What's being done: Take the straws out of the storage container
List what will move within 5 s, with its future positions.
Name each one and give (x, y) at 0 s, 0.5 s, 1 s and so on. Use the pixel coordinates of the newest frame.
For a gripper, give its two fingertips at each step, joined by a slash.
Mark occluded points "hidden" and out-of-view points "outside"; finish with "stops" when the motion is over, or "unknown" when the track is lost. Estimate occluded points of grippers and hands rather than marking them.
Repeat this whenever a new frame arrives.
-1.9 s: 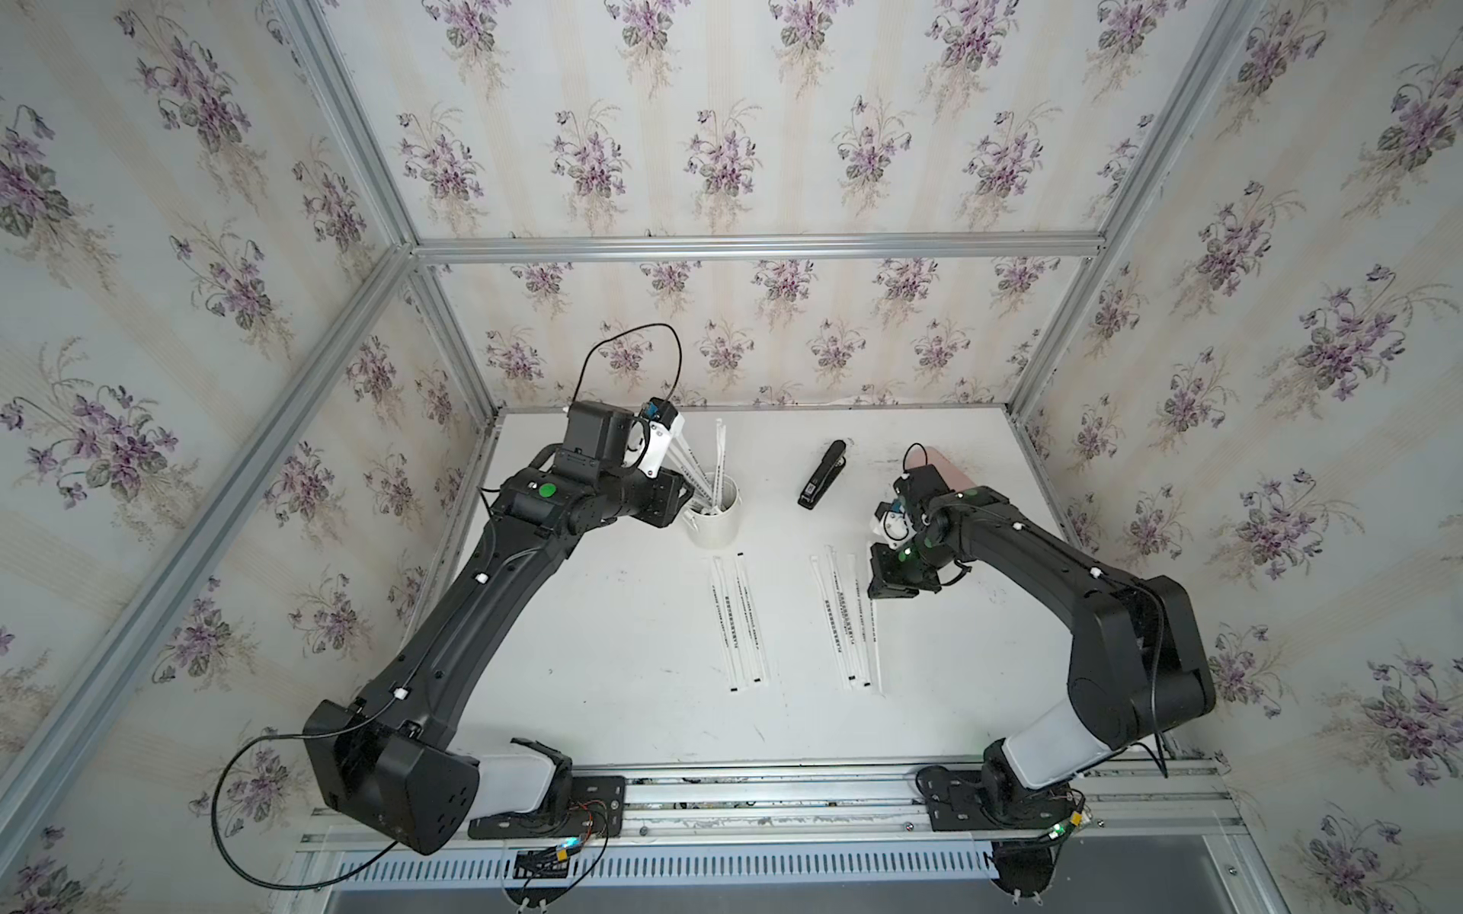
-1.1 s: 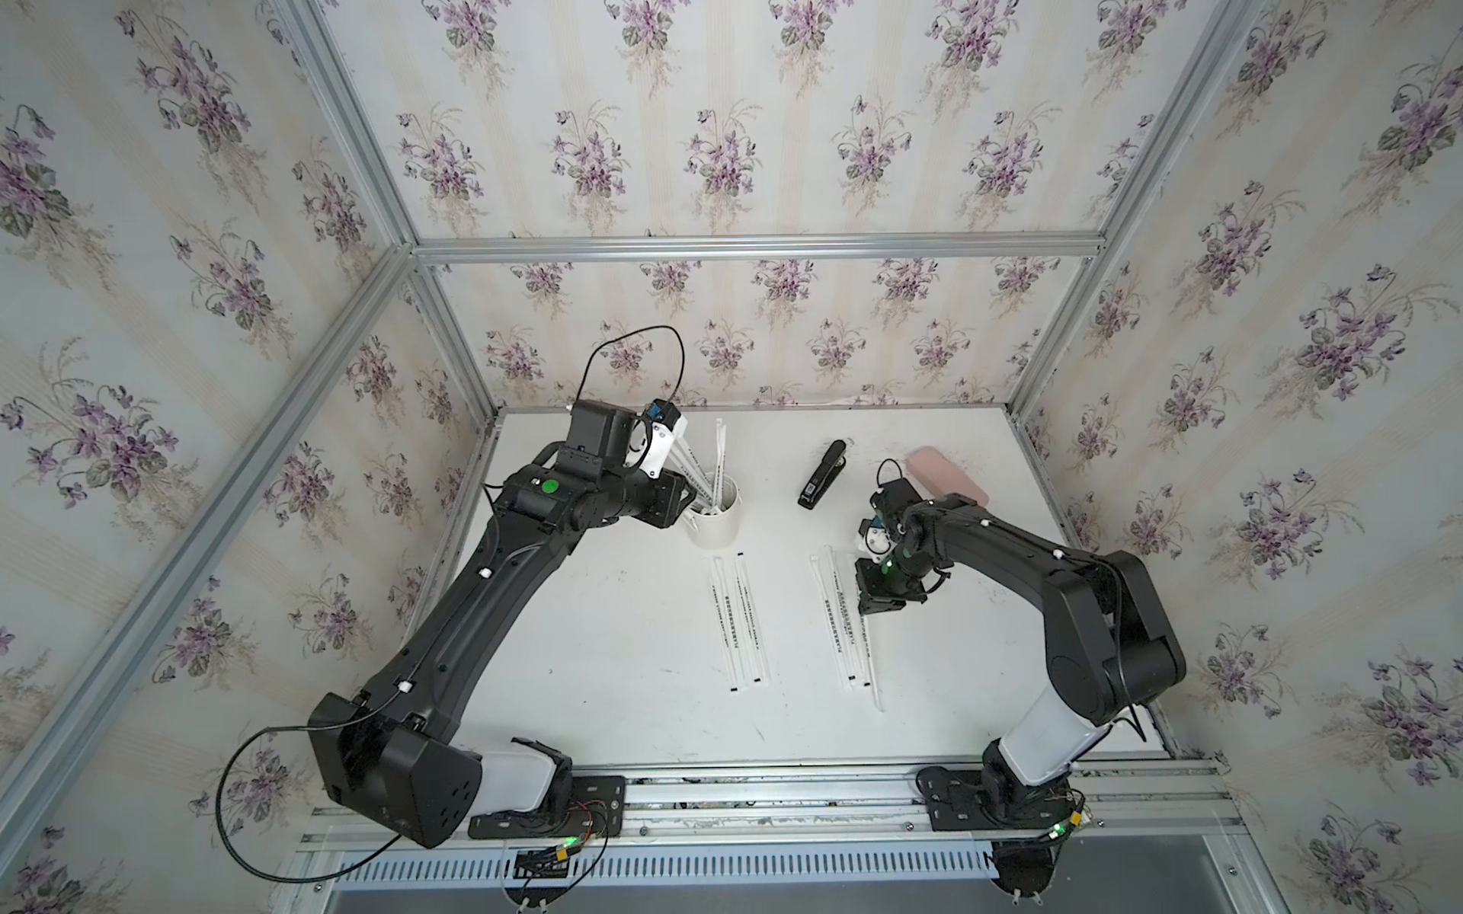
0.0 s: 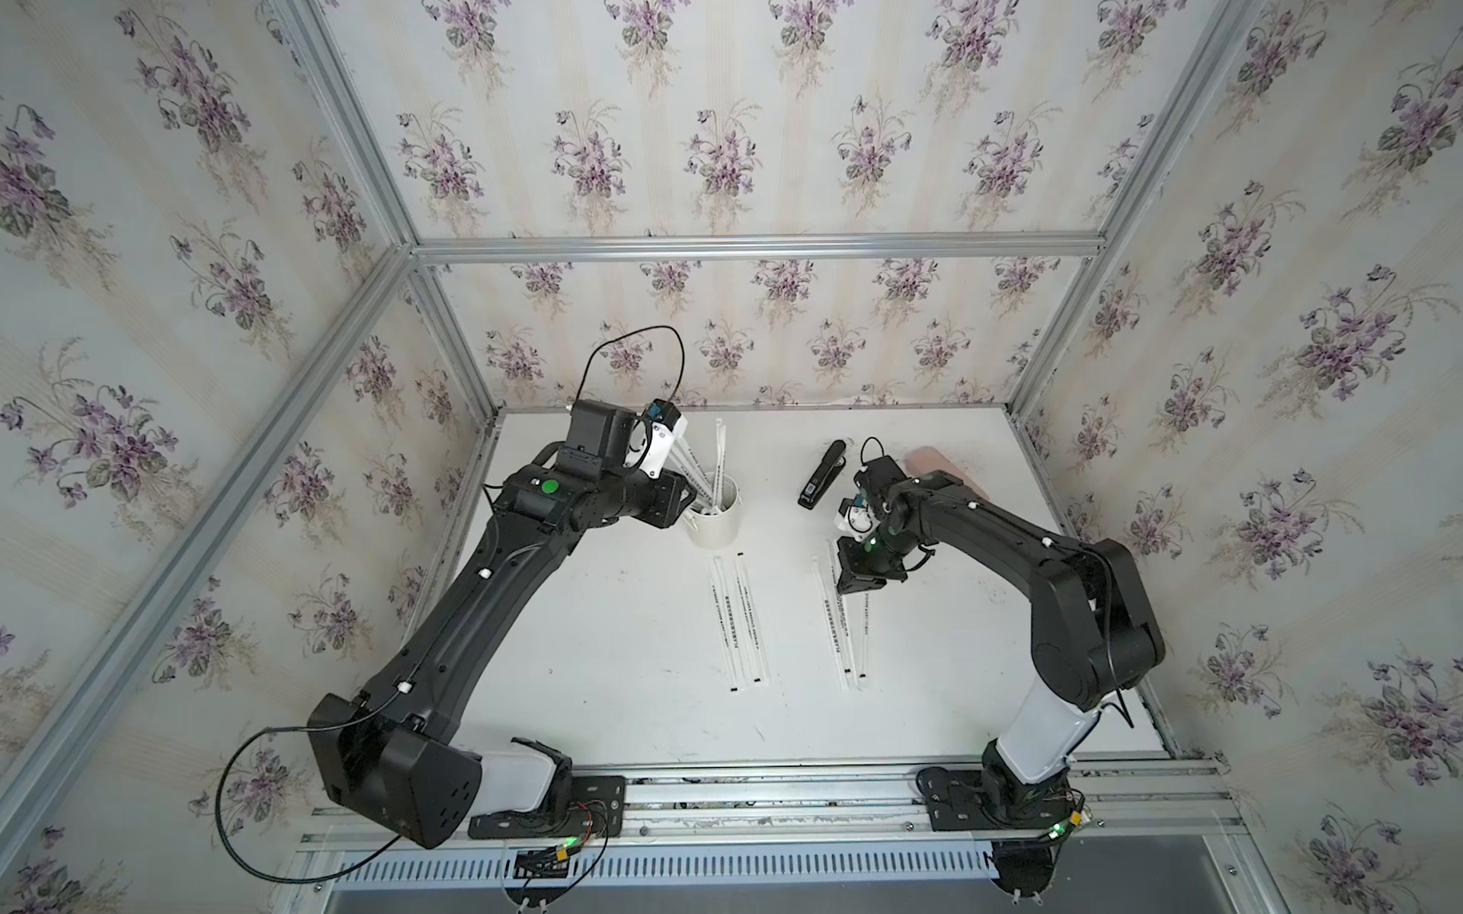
robot's left gripper: (674, 487)/(695, 494) (677, 488)/(697, 495) (677, 487)/(697, 495) (669, 482)/(690, 490) (708, 450)/(730, 457) (716, 456)/(736, 462) (719, 460)/(731, 463) (723, 464)/(735, 467) stops
robot's right gripper: (841, 590)/(841, 590) (844, 580)/(845, 580) (846, 575)/(853, 576) (828, 544)/(833, 544) (804, 540)/(806, 540) stops

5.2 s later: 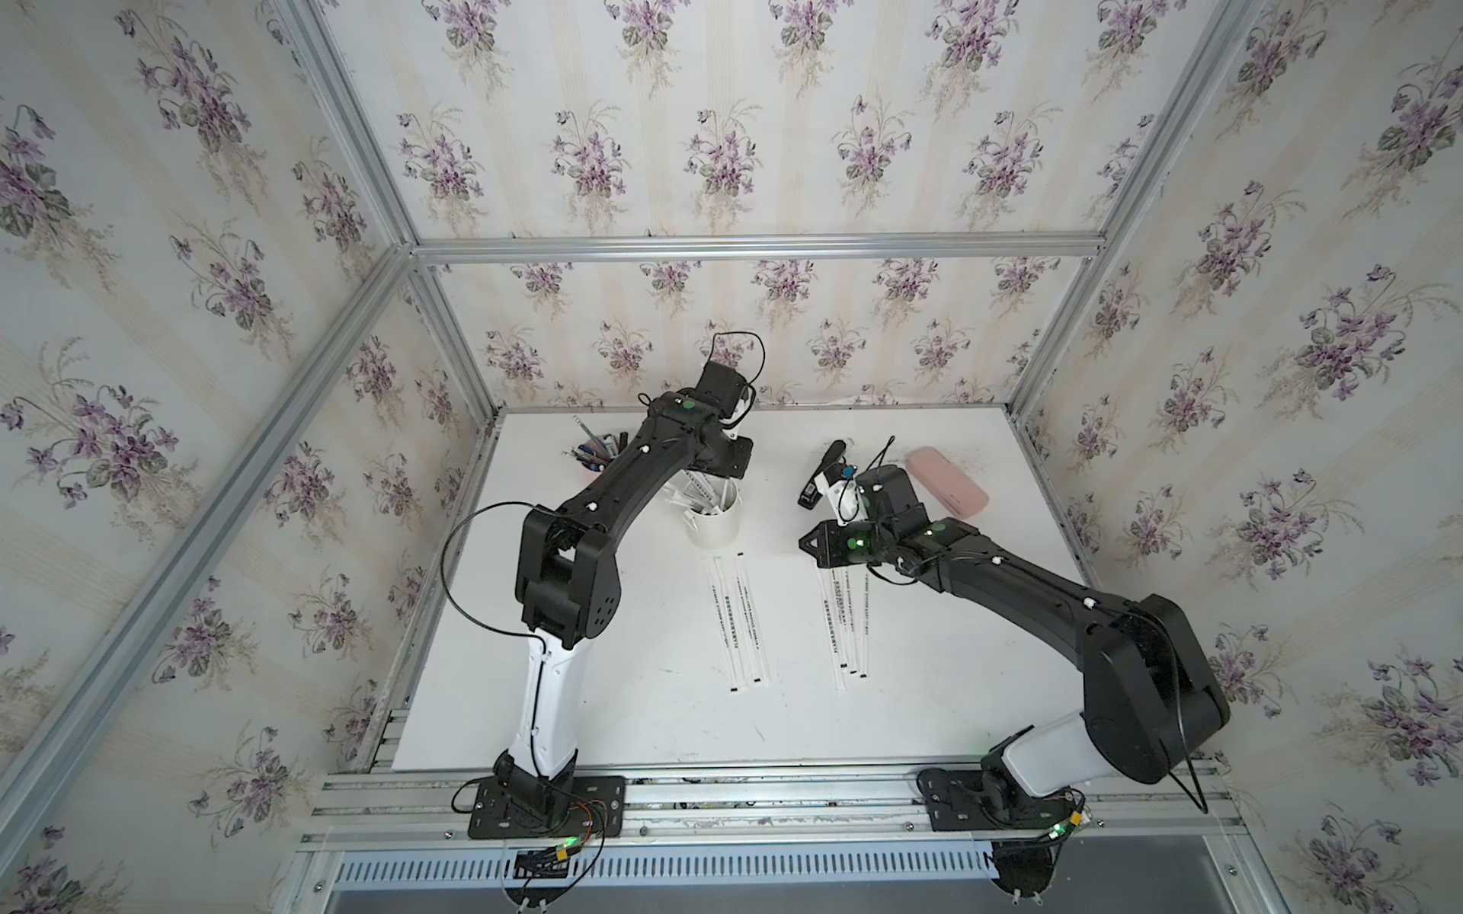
white paper-wrapped straw: (718, 468) (718, 468) (723, 461) (727, 453) (718, 465) (724, 543) (738, 618) (741, 629) (739, 625) (731, 624) (727, 624)
robot's left gripper: (732, 466)/(733, 466) (730, 463)/(732, 463) (731, 467)/(731, 467) (733, 428)/(733, 428) (723, 404)/(723, 404) (721, 531)/(721, 531) (741, 585)/(741, 585) (743, 581)/(745, 581) (734, 579)/(743, 579) (728, 564)/(739, 565) (691, 627)/(697, 627)
robot's right gripper: (801, 543)/(803, 543) (801, 544)/(803, 543) (801, 544)/(802, 544) (805, 528)/(807, 528) (810, 526)/(811, 526) (808, 536)/(808, 535) (815, 537)/(816, 537) (818, 542)/(818, 542) (819, 543)/(819, 542) (810, 540)/(811, 540) (769, 572)/(770, 572)

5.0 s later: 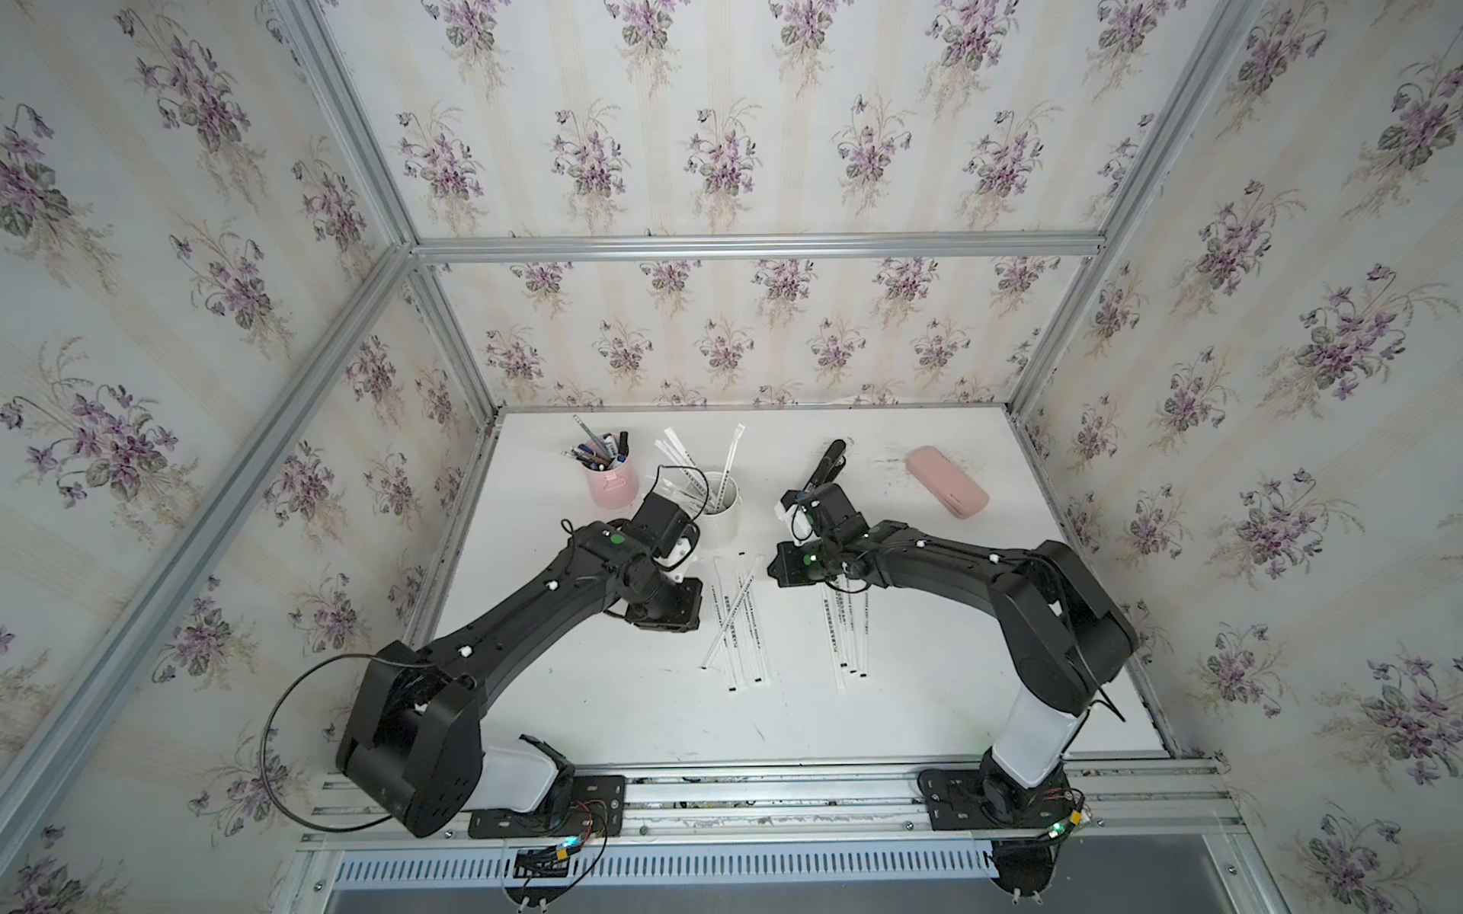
white paper-wrapped straw: (729, 468) (731, 471) (734, 473) (734, 473) (734, 473) (734, 473) (734, 473) (734, 470) (742, 457) (813, 523) (856, 597)
robot's left gripper: (691, 627)/(697, 627) (685, 659)/(691, 659) (705, 666)/(710, 666) (725, 669)/(730, 668) (736, 619)/(741, 620) (709, 500)/(719, 505) (668, 480)/(679, 484) stops
robot's right gripper: (769, 572)/(770, 572) (761, 575)/(761, 575) (745, 574)/(745, 574) (742, 572)/(743, 572) (747, 560)/(748, 560) (756, 524)/(762, 523) (732, 477)/(742, 476) (726, 467)/(736, 467) (738, 437)/(739, 437) (824, 408)/(825, 408) (856, 572)/(857, 572)

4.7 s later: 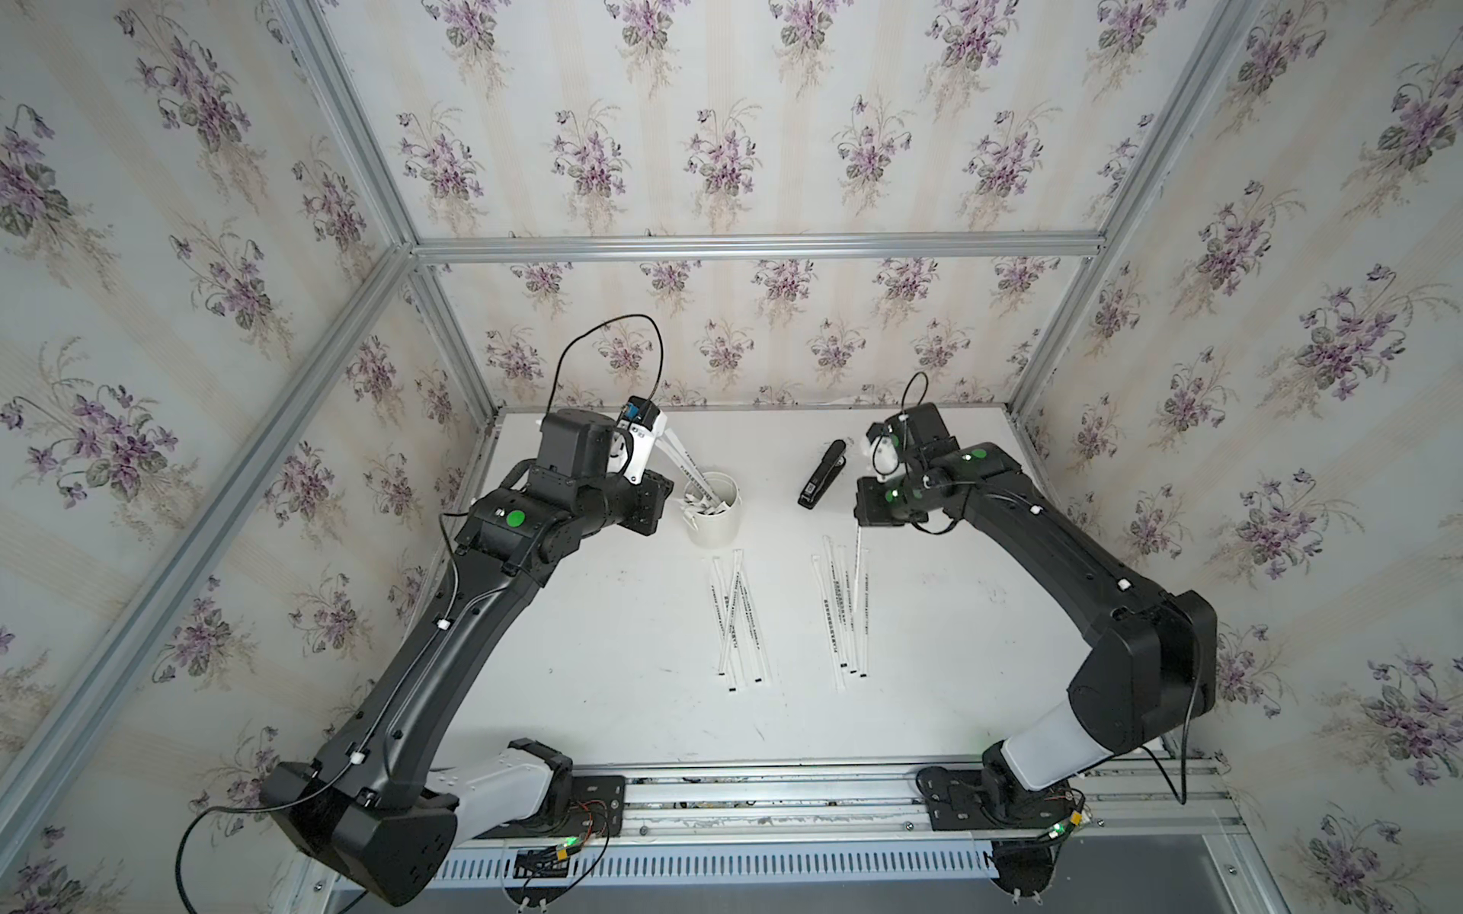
white paper-wrapped straw: (857, 571) (855, 615) stops
white paper-wrapped straw: (695, 473) (695, 473) (695, 473) (695, 473) (695, 473) (695, 473) (696, 473) (699, 468) (705, 439) (720, 459) (743, 596)
robot's left gripper: (659, 482)/(671, 486) (662, 483)/(674, 488) (665, 485)/(678, 489) (666, 483)/(679, 487) (672, 454)/(683, 454) (681, 452)/(693, 451) (684, 449)/(695, 448) (695, 447)/(697, 446) (702, 404)/(702, 404) (700, 403)/(700, 403) (743, 551)/(743, 551)
robot's right gripper: (856, 515)/(857, 515) (853, 571)/(854, 571) (854, 568)/(861, 569) (845, 532)/(851, 533) (820, 516)/(825, 516) (816, 528)/(820, 529) (815, 528)/(820, 528) (815, 529)/(819, 530) (817, 521)/(821, 522) (827, 517)/(830, 517) (832, 529)/(836, 529)

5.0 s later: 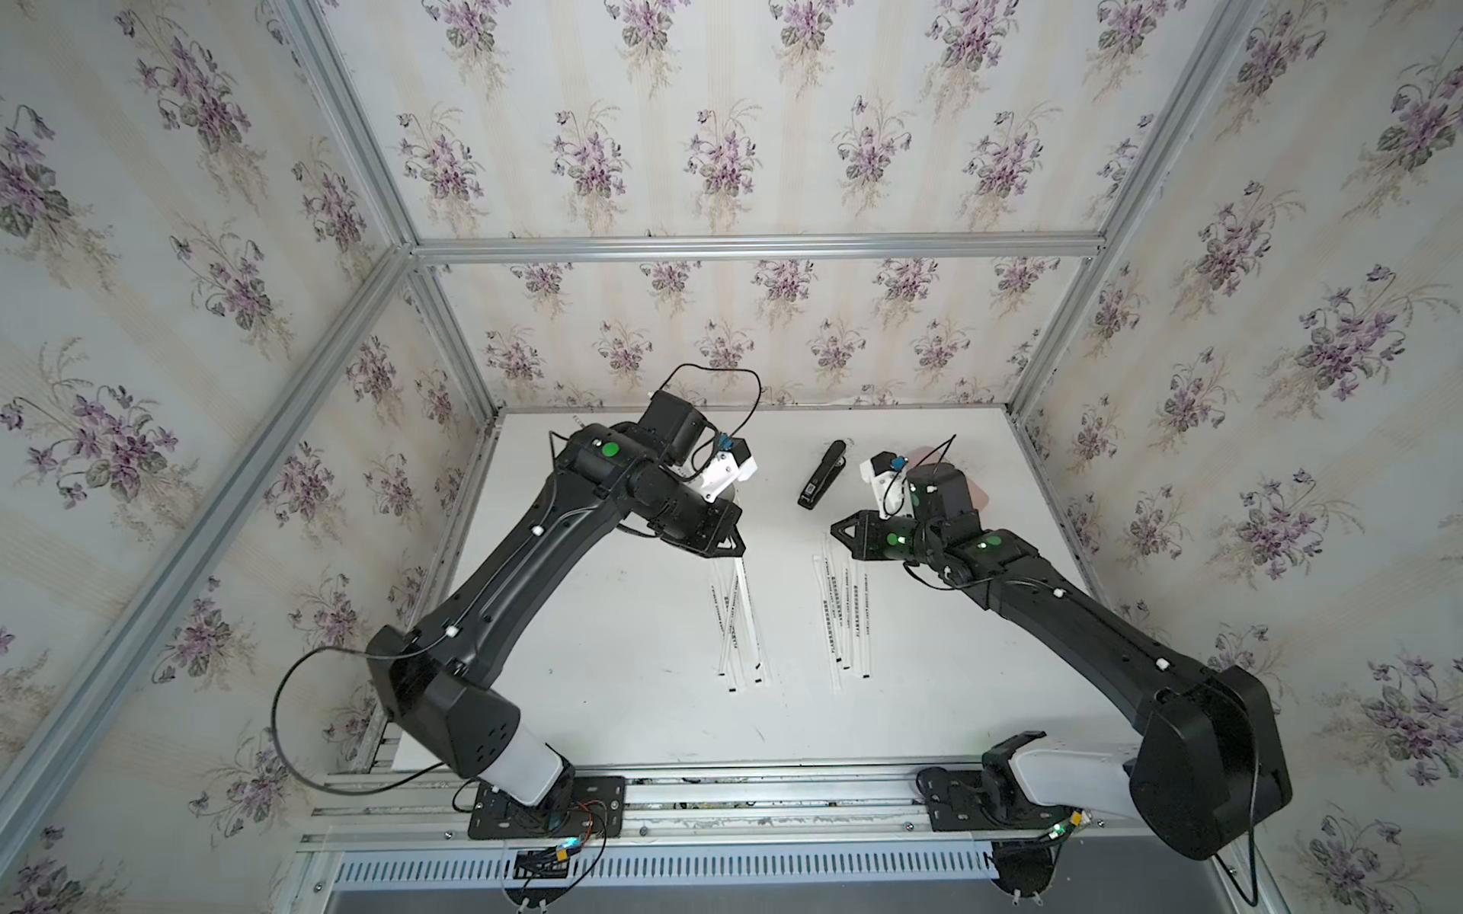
white paper-wrapped straw: (743, 596) (748, 614) (746, 627) (738, 636) stops
robot's left gripper: (743, 551)/(743, 551) (755, 571)/(755, 571) (750, 576)/(750, 576) (738, 570)/(747, 573) (731, 539)/(739, 542) (710, 518)/(718, 522) (701, 511)/(710, 515) (652, 486)/(665, 489) stops
robot's right gripper: (832, 529)/(836, 529) (834, 535)/(838, 535) (834, 537)/(837, 537) (831, 532)/(834, 532) (786, 573)/(789, 573) (762, 598)/(763, 598) (746, 574)/(747, 574) (739, 528)/(748, 525) (716, 521)/(727, 514) (709, 510)/(720, 503) (701, 498)/(710, 491)

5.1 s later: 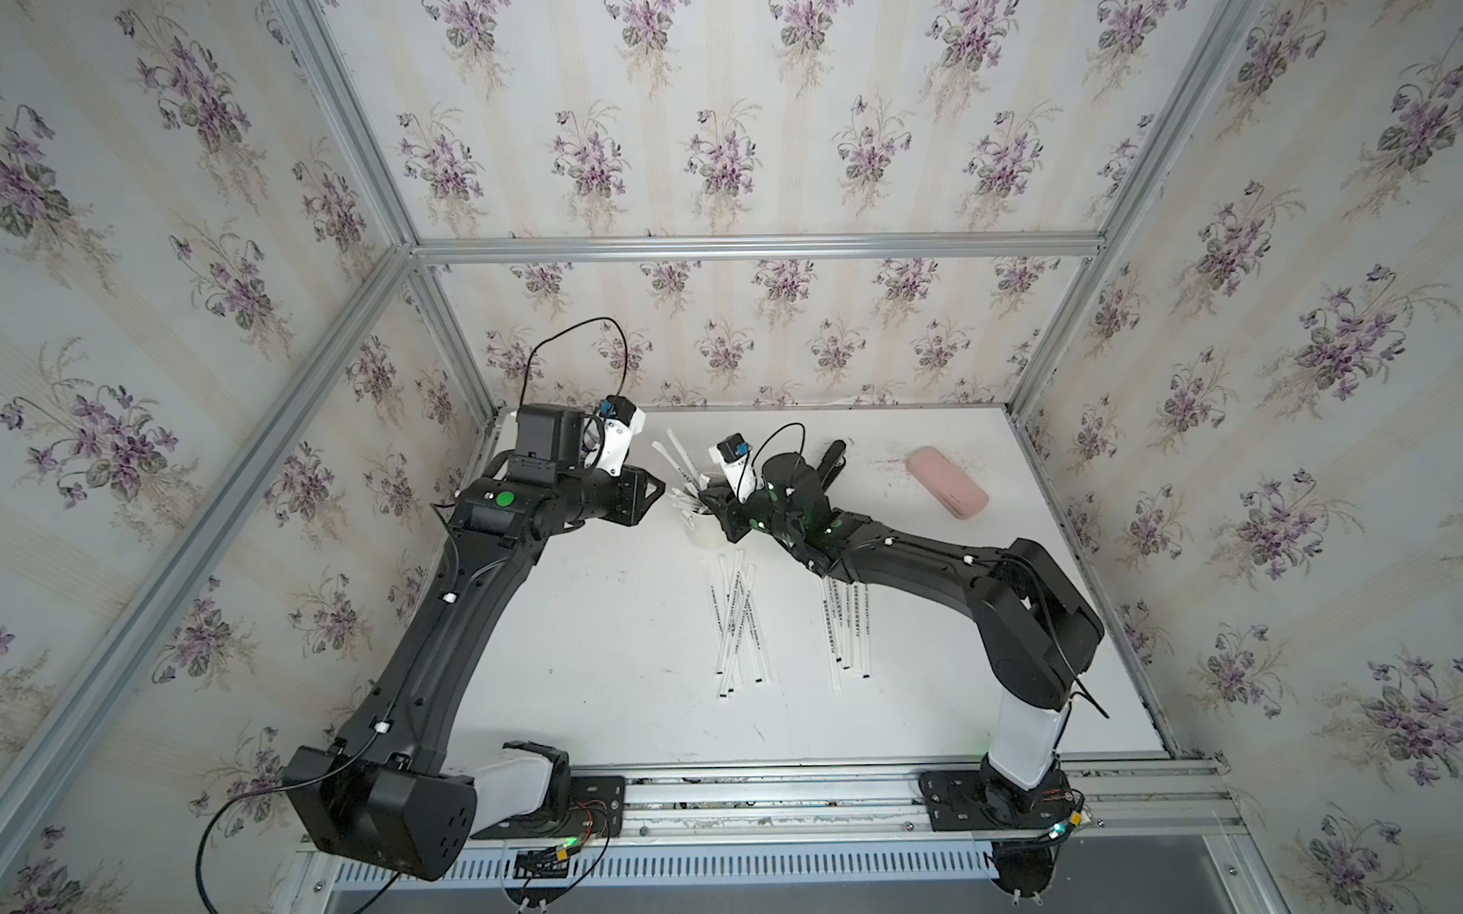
white paper-wrapped straw: (695, 482) (702, 482) (704, 477) (707, 466) (719, 448) (797, 515) (867, 597) (860, 616) stops
robot's left gripper: (649, 484)/(663, 487) (649, 485)/(663, 488) (646, 483)/(660, 486) (644, 484)/(658, 487) (642, 483)/(656, 486) (639, 482)/(654, 486) (646, 484)/(661, 488) (647, 484)/(662, 488) (649, 484)/(663, 488) (684, 498)/(698, 506) (724, 503)/(741, 523)
robot's right gripper: (700, 494)/(707, 489) (709, 480)/(710, 479) (707, 464)/(708, 464) (708, 456)/(709, 455) (722, 425)/(723, 424) (847, 419)/(848, 419) (868, 560)/(869, 560) (859, 566)/(859, 566) (857, 560)/(865, 560) (847, 524)/(850, 524) (822, 511)/(824, 511)

